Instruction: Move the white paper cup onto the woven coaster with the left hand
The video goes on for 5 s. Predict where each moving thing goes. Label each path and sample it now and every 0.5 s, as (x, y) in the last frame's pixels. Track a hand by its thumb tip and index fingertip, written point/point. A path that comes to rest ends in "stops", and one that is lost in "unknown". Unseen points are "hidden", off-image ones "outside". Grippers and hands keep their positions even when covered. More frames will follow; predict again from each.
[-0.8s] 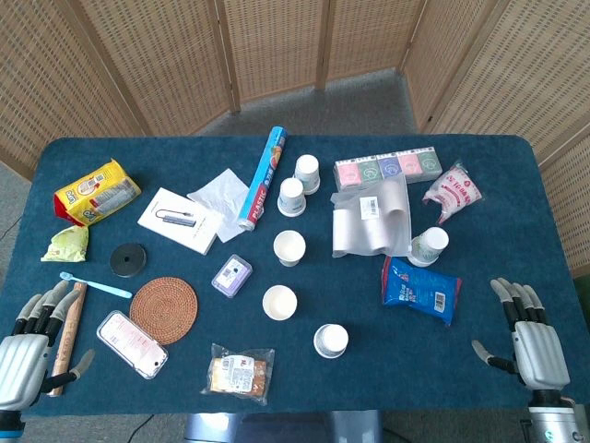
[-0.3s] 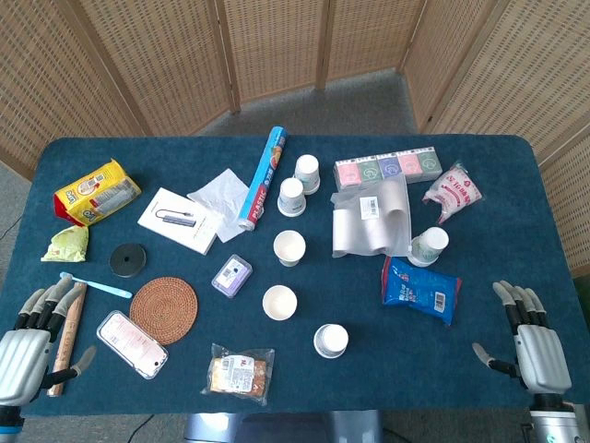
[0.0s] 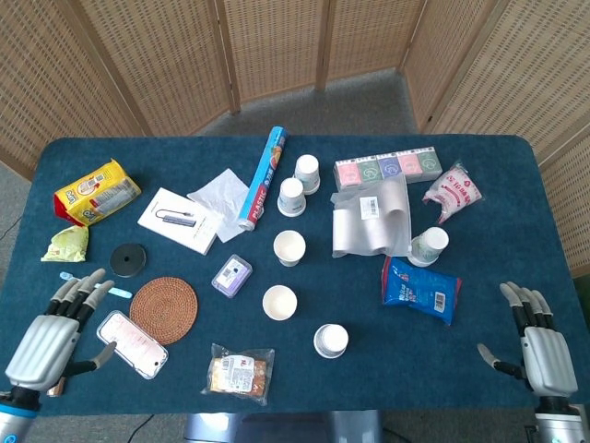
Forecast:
white paper cup: (279, 303) (279, 303) (279, 303) (280, 303) (283, 303) (280, 304) (268, 302) (225, 289) (166, 293) (141, 302) (148, 305)
left hand: (114, 343)/(112, 282) (189, 336)/(212, 284) (236, 333)/(264, 288) (264, 333)/(293, 293) (274, 327)/(300, 293) (272, 321)/(296, 291) (263, 315)/(283, 288) (221, 302)/(238, 274) (164, 306)/(177, 275) (140, 315)/(150, 284) (148, 317)/(158, 288)
right hand: (479, 345)/(501, 285) (493, 345)/(519, 286) (497, 344)/(524, 286) (500, 344)/(529, 288) (501, 345)/(530, 289) (497, 343)/(526, 288) (493, 341)/(520, 286) (484, 335)/(508, 279) (469, 330)/(489, 273) stops

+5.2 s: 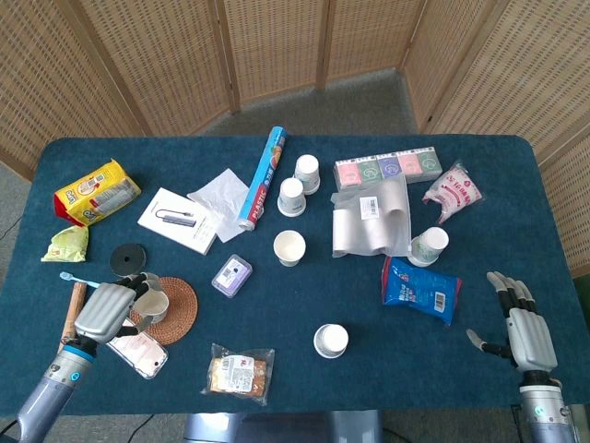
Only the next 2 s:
left hand: (151, 317)/(161, 288) (156, 317)/(167, 286) (155, 323)/(168, 274) (156, 321)/(164, 269) (131, 307)/(128, 250)
right hand: (467, 330)/(488, 273) (468, 331)/(489, 274) (468, 330)/(489, 273) (471, 329)/(491, 271) (480, 325)/(501, 267)

